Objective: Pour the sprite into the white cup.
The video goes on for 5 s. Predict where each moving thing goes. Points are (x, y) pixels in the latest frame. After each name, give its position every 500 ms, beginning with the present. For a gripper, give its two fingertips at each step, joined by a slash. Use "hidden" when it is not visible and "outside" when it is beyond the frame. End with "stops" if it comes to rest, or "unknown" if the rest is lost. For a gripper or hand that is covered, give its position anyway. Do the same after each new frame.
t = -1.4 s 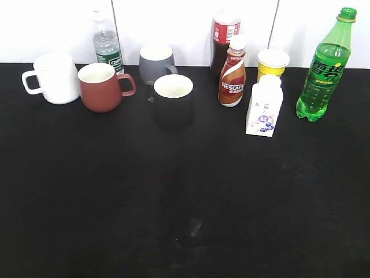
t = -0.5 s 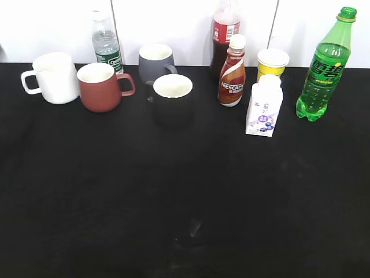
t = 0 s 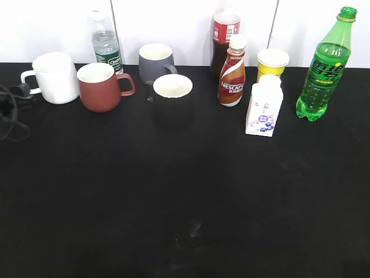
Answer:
white mug: (55, 79) (63, 75) (72, 72) (88, 73) (114, 81) (118, 88) (119, 84) (123, 98) (124, 108) stops
green Sprite bottle: (325, 69) (325, 69) (325, 69) (325, 69) (326, 69) (325, 67) (237, 10) (193, 41) (188, 51) (190, 49) (188, 45)
robot's left gripper: (1, 89)/(24, 88) (22, 77)/(30, 76) outside (86, 57)/(89, 58) (89, 59)/(92, 60) (92, 67)/(96, 68) (95, 61)/(98, 62) (102, 72)/(104, 73) (104, 83)/(106, 84) stops
robot's right gripper: outside outside outside (369, 89)/outside (309, 87)/(341, 87) (304, 87)/(324, 86) (236, 34)/(254, 18) (216, 45)/(221, 21) (222, 42)/(224, 19) (224, 36)/(225, 13) (224, 34)/(226, 11)

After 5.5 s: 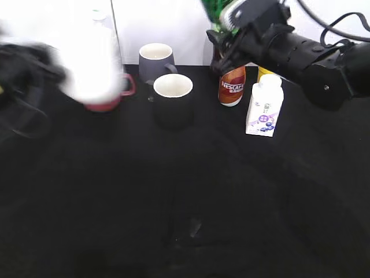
white mug: (88, 66) (46, 62) (60, 73) stops
green Sprite bottle: (220, 7) (229, 11) (229, 12) (309, 18) (317, 50) (309, 64) (314, 69) stops
robot's left gripper: (53, 43)/(56, 44) (12, 56)/(14, 55) (33, 69)/(44, 69) (32, 53)/(50, 53) (58, 70)/(76, 72) (60, 72)/(78, 74) (62, 96)/(82, 99) (60, 115)/(82, 117) outside/(13, 208) outside outside
robot's right gripper: (215, 29)/(232, 15) (214, 24)/(232, 15) (214, 24)/(232, 15) (292, 3)/(312, 0) (292, 82)/(309, 79) (287, 86)/(312, 82) (302, 87)/(330, 84) (312, 105)/(344, 104) (318, 166)/(354, 157) outside outside

